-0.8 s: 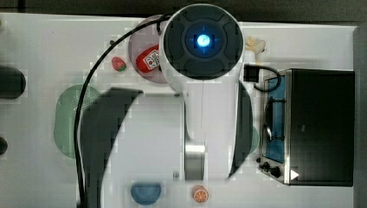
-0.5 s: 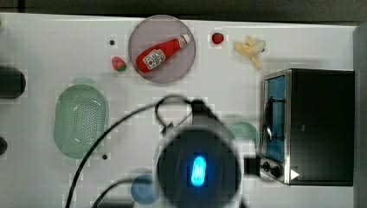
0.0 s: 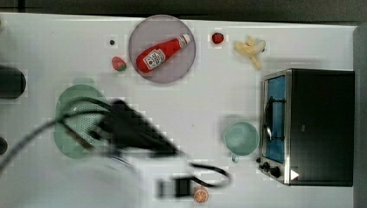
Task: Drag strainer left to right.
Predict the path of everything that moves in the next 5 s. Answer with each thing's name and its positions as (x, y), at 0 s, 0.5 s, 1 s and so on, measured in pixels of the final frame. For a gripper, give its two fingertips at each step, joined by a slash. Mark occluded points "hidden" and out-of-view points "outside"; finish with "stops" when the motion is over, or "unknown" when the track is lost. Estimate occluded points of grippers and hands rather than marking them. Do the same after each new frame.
green oval strainer: (81, 121) (81, 121) (81, 121) (81, 121) (84, 122) (94, 121) (110, 120) (142, 124) (168, 123) (192, 123) (198, 123)
robot gripper: (106, 158)/(135, 165) (62, 141)/(83, 148) (69, 135)/(89, 140) (86, 130)/(105, 132) (106, 123)/(110, 124) (116, 121)/(120, 122) (131, 122)/(135, 122) (160, 122)/(164, 123) (187, 122)/(191, 122) (211, 121)/(215, 122) (212, 121)/(224, 123)

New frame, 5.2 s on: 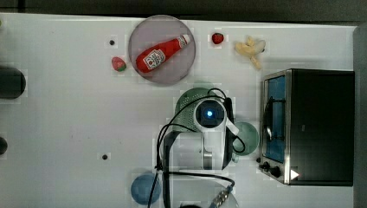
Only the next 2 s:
robot gripper: (209, 120)/(227, 124) (201, 118)/(222, 122) (209, 131)/(233, 136) (216, 144)/(244, 150) (220, 151)/(250, 157)

